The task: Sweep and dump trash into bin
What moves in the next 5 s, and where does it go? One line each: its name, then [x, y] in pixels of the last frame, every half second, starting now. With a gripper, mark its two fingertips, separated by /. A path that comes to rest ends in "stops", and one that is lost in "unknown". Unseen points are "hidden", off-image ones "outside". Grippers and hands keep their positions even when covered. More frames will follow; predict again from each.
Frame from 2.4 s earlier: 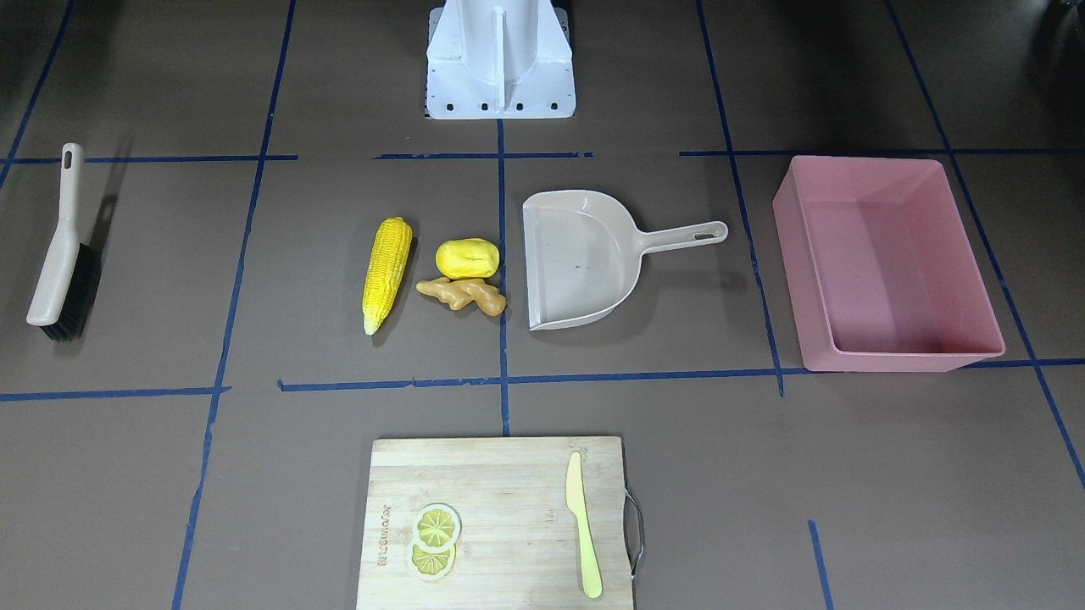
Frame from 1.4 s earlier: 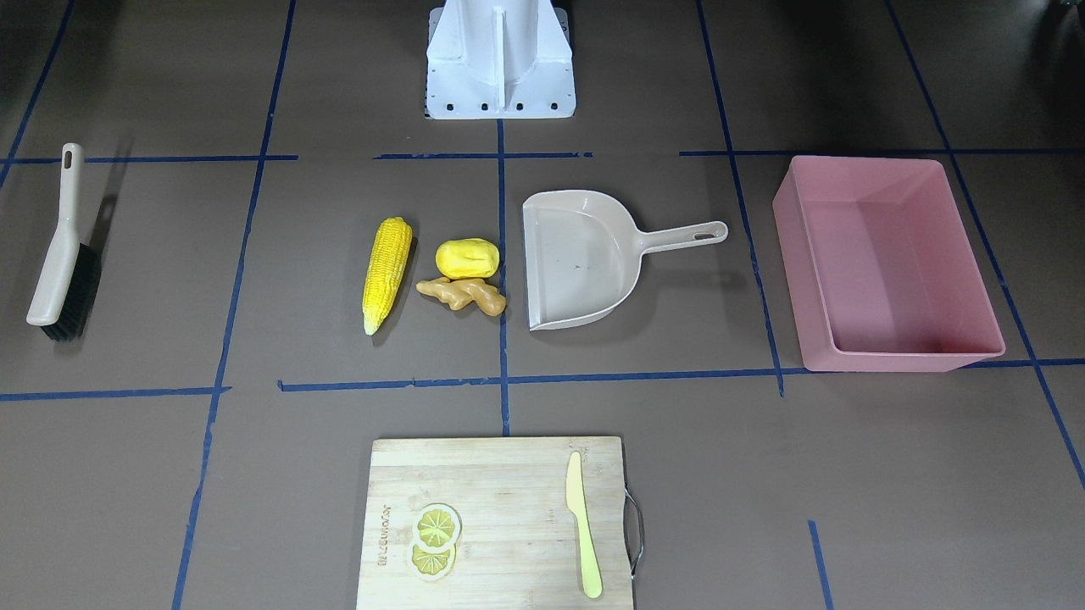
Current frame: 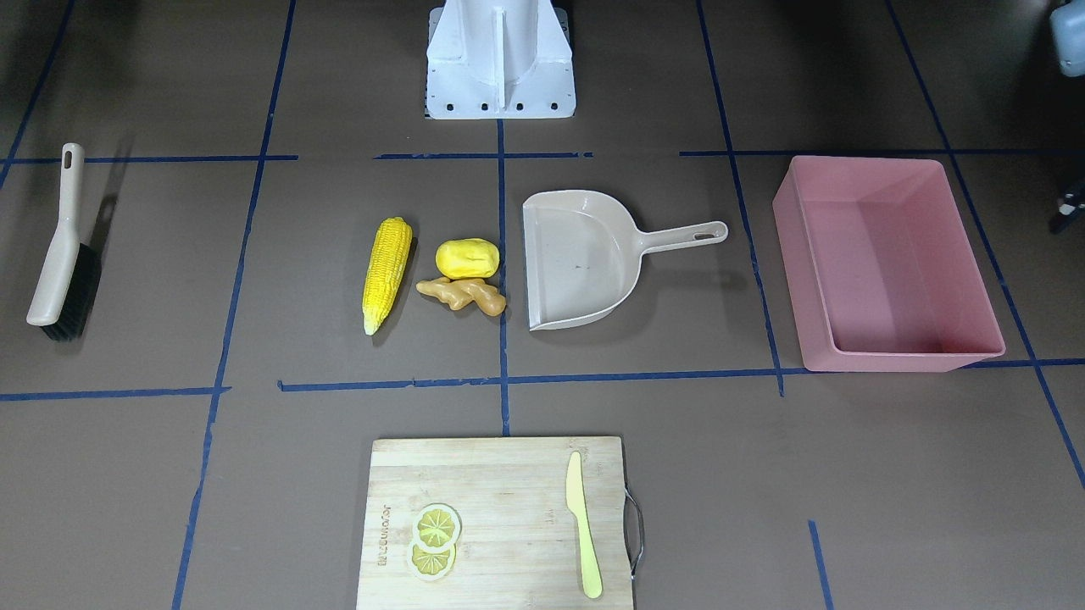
robot's left gripper: outside/[1056, 231] [1050, 278]/[969, 239] [917, 285]/[851, 238] [864, 279]/[805, 231] [836, 278]/[781, 227] [807, 277]/[756, 225] [798, 277]/[749, 224] [796, 277]/[748, 225] [795, 277]/[747, 224] [785, 275]/[746, 217] [733, 267]/[713, 209]
robot's right gripper: outside outside outside outside [53, 198]/outside [89, 200]/[32, 196] [110, 211]/[55, 208] [106, 214]/[75, 213] [99, 212]/[83, 212] [103, 204]/[87, 205] [119, 207]/[102, 208]

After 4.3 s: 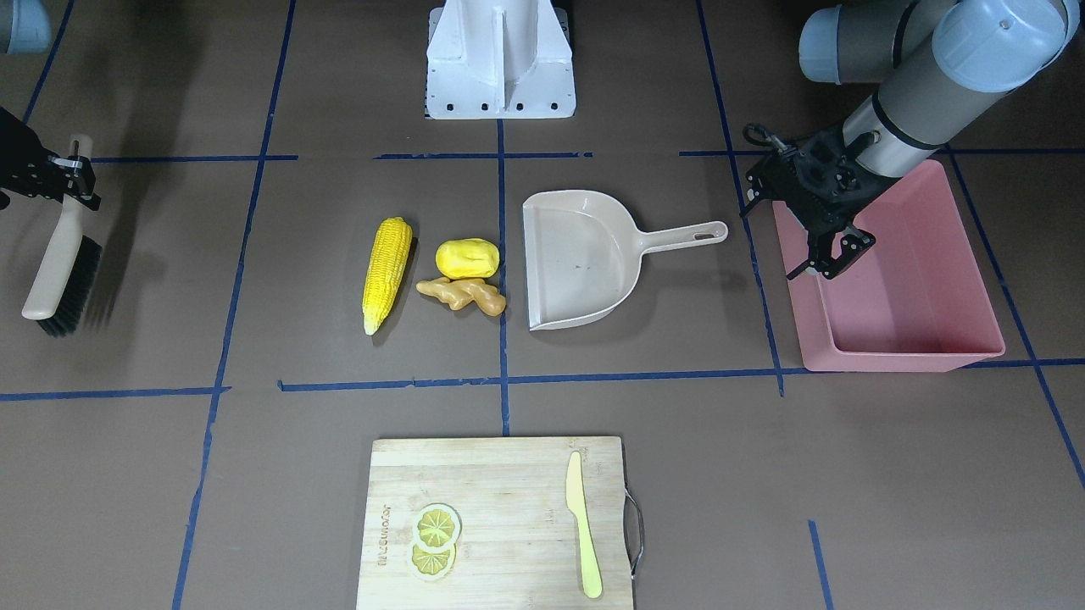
white brush with black bristles: [64, 259] [78, 263] [91, 268] [103, 271] [112, 271] [120, 271] [125, 271] [147, 267] [173, 262] [198, 257] [250, 250]
robot's left gripper: [790, 276]/[746, 220] [757, 269]/[731, 210] [709, 270]/[693, 215] [687, 275]/[675, 221] [677, 272]/[667, 220] [677, 273]/[667, 222] [681, 274]/[672, 230] [687, 275]/[683, 257] [685, 273]/[681, 256] [683, 269]/[678, 252] [675, 265]/[671, 247]
robot's right gripper: [104, 207]/[88, 208] [110, 204]/[94, 205] [134, 214]/[117, 215] [146, 215]/[129, 216] [153, 214]/[135, 216] [158, 214]/[142, 215] [164, 213]/[147, 214] [167, 213]/[150, 214] [190, 210]/[174, 211] [221, 205]/[205, 206] [276, 195]/[260, 196]

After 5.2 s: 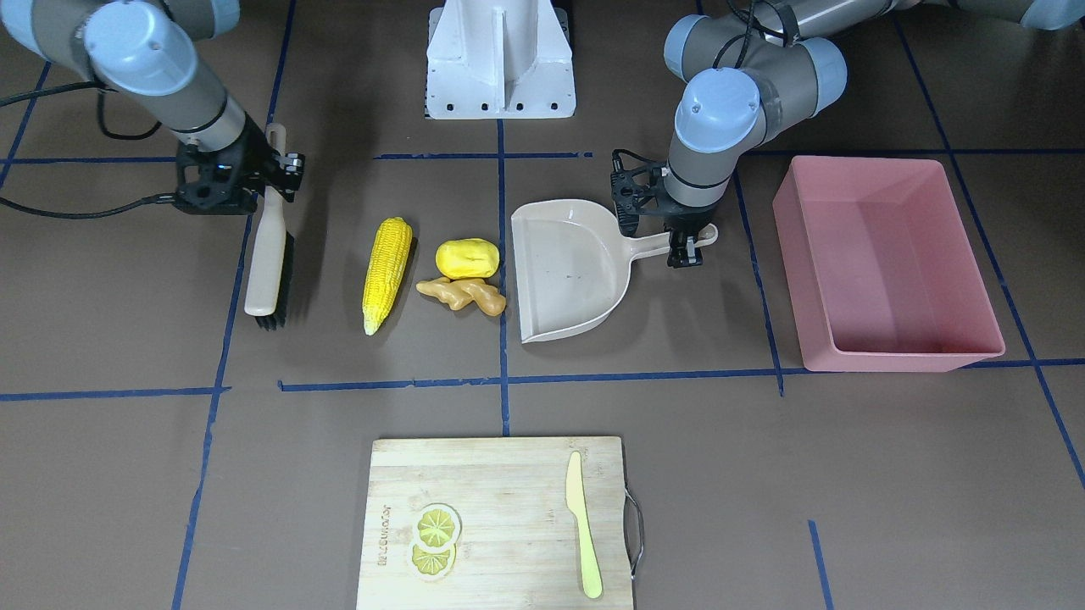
white brush with black bristles: [270, 247] [307, 244] [345, 241] [376, 236] [401, 231] [432, 229] [465, 227] [498, 226] [475, 213] [433, 198] [362, 200]
white dustpan: [578, 266] [576, 264] [574, 262] [573, 262] [572, 265] [570, 264] [567, 261] [565, 258] [552, 246] [537, 233] [531, 225]
yellow corn cob: [387, 273] [390, 273] [393, 273] [406, 270] [430, 265] [463, 260] [499, 254] [535, 249] [532, 236] [517, 223] [514, 214]
yellow potato: [468, 258] [468, 258] [468, 258] [472, 258] [480, 259] [507, 254] [538, 247] [570, 241] [566, 228] [552, 216] [550, 207]
ginger root: [463, 295] [463, 295] [463, 295] [471, 296] [488, 299] [510, 299] [534, 298] [557, 297] [553, 286] [539, 275] [537, 271]
robot's left gripper: [674, 264]/[670, 247] [670, 262]/[666, 244] [667, 260]/[663, 243] [669, 265]/[665, 248] [669, 266]/[665, 249] [665, 265]/[661, 247] [661, 263]/[658, 246] [659, 263]/[655, 246] [640, 247]/[637, 229] [625, 238]/[622, 220] [616, 229]/[613, 211]
robot's right gripper: [293, 195]/[277, 195] [332, 187]/[315, 186] [363, 187]/[347, 187] [385, 182]/[369, 183] [405, 176]/[389, 178] [442, 163]/[427, 165] [500, 171]/[485, 174] [514, 174]/[499, 177] [489, 166]/[473, 169] [454, 153]/[436, 156] [392, 154]/[373, 155]

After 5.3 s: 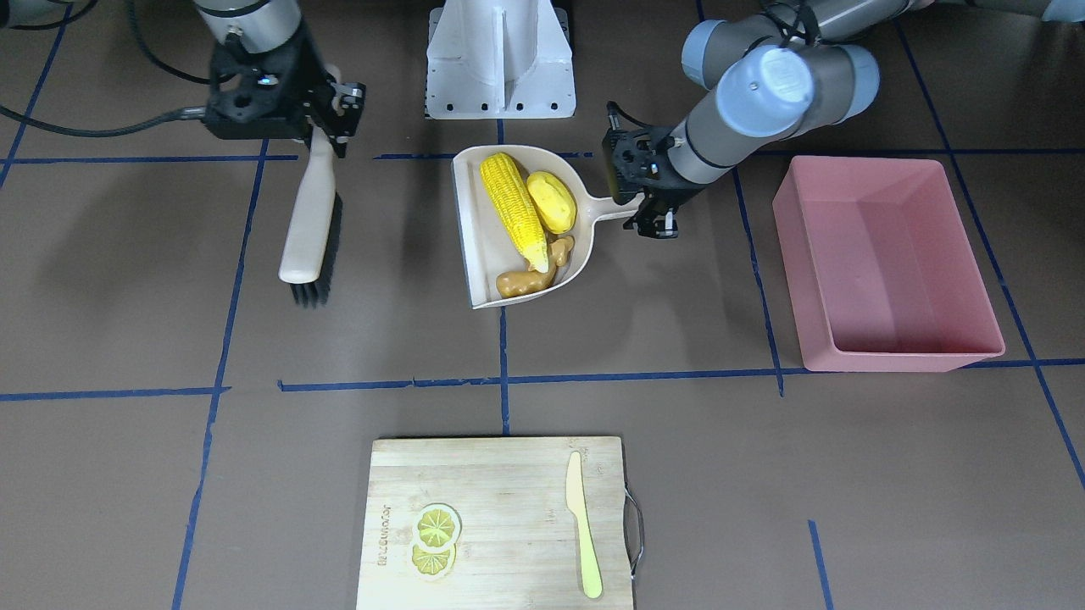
white brush with black bristles: [314, 203] [227, 205] [162, 215] [100, 227] [59, 232] [53, 227] [48, 225] [46, 227] [44, 233] [42, 239] [35, 247]
white dustpan: [529, 220] [611, 211] [749, 209] [895, 208] [999, 209] [1032, 215] [1053, 220] [1056, 222] [1062, 210] [1068, 198] [1068, 197]
yellow corn cob: [514, 208] [599, 199] [737, 194] [883, 189] [988, 191] [1025, 202] [1047, 212] [1045, 220] [935, 223] [831, 225] [832, 227]
yellow potato: [551, 202] [633, 189] [762, 179] [898, 168] [999, 165] [1040, 175] [1064, 182] [1061, 185] [967, 210] [880, 233] [877, 218]
ginger root: [537, 269] [624, 266] [777, 262] [939, 257] [1041, 254] hidden hidden hidden hidden [880, 308] [879, 308]
robot's left gripper: [629, 227]/[625, 207] [709, 213]/[703, 192] [821, 179]/[810, 159] [964, 158]/[946, 139] [1062, 147]/[1039, 131] outside outside outside outside outside outside
robot's right gripper: [346, 152]/[326, 153] [265, 155]/[244, 155] [188, 164]/[167, 165] [128, 175]/[106, 175] [100, 173]/[78, 172] [92, 167]/[70, 167] [88, 168]/[67, 168] [84, 173]/[65, 173] [83, 183]/[64, 183] [78, 184]/[60, 184] [71, 186]/[53, 187]

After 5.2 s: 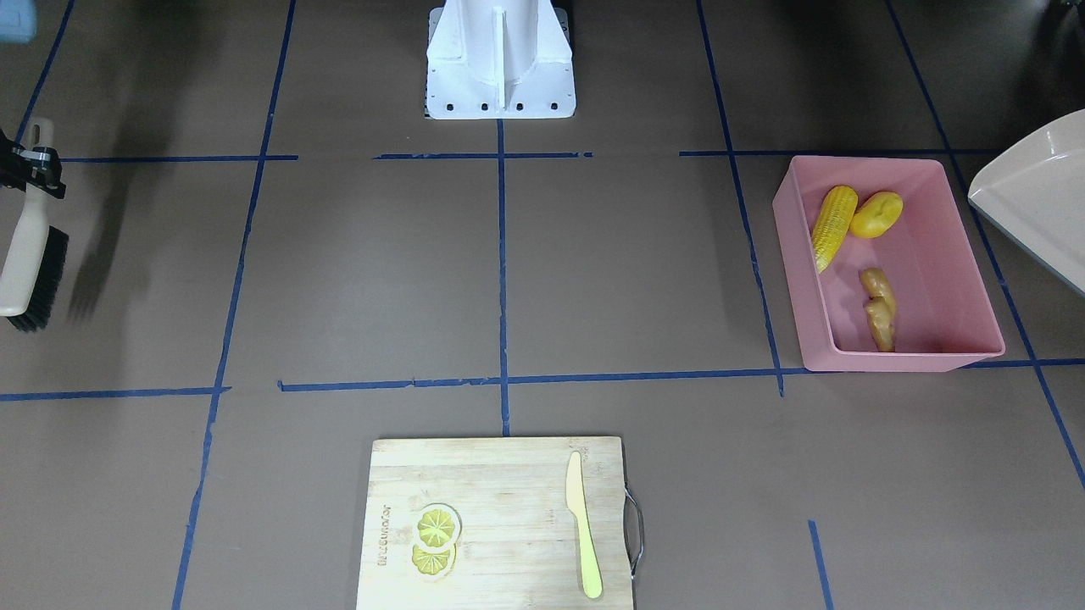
white brush with black bristles: [32, 249] [37, 257] [41, 264] [45, 267] [48, 269] [51, 269] [58, 270] [70, 271] stops
white dustpan: [1068, 197] [1067, 199] [1065, 201] [1064, 203] [1063, 204] [1063, 205] [1058, 205] [1047, 204] [980, 204] [893, 204] [806, 205]
robot's left gripper: outside outside outside outside outside outside outside outside outside [1060, 155]/[1038, 139] [939, 182]/[926, 163]
robot's right gripper: [70, 194]/[52, 194] [70, 213]/[54, 214] [80, 212]/[64, 213] [81, 218]/[65, 218] [83, 218]/[67, 218] [86, 217]/[70, 217] [93, 217]/[66, 218] [105, 215]/[48, 219] [60, 229]/[1, 235] outside outside

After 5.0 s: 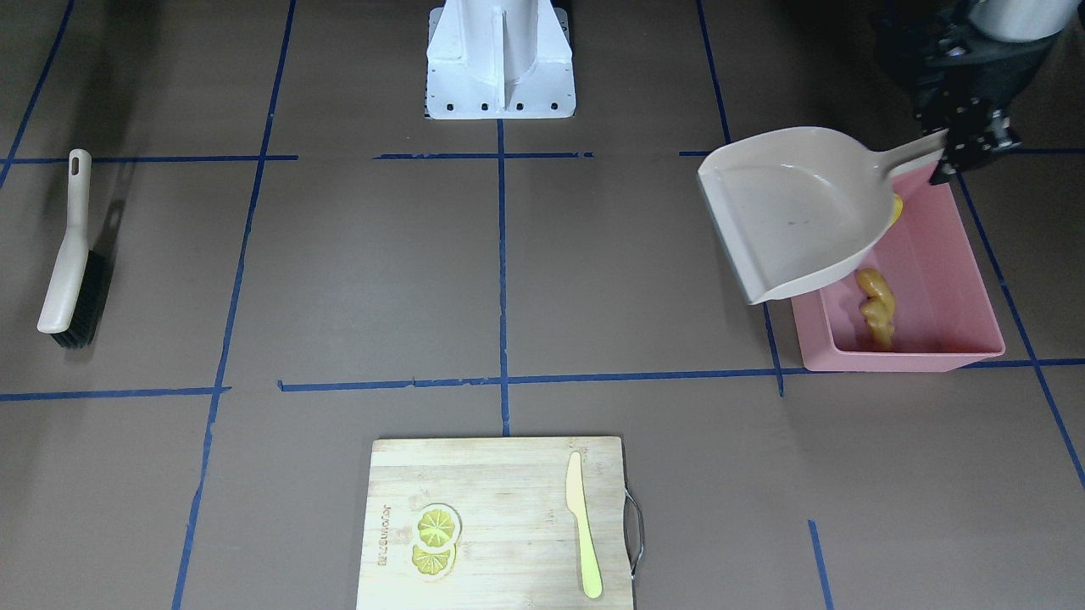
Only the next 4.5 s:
white dustpan: [802, 205] [737, 218] [672, 231] [628, 250] [608, 268] [594, 270] [585, 266] stops
robot's left gripper: [933, 183]/[920, 165] [837, 210]/[830, 191] [764, 235]/[761, 215] [731, 254]/[729, 235] [706, 279]/[703, 260] [688, 273]/[686, 254] [676, 271]/[674, 250] [683, 285]/[678, 233] [692, 277]/[675, 224] [789, 280]/[741, 232]

